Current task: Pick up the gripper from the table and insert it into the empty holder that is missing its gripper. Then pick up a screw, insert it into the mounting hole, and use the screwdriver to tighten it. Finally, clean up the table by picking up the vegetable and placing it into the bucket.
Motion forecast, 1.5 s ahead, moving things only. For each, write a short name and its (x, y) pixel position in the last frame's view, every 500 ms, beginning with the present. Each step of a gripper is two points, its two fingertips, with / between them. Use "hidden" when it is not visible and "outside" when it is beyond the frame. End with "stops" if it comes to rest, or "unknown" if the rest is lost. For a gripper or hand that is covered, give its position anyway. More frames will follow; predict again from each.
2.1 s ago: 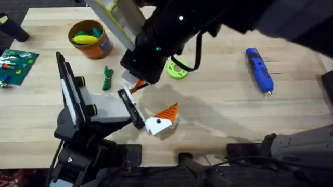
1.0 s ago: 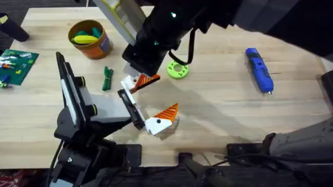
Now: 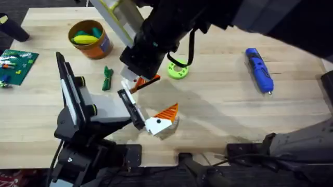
right gripper: (133, 74)/(136, 76) (134, 76)/(137, 78) (136, 79)/(139, 81) (137, 80)/(139, 82)

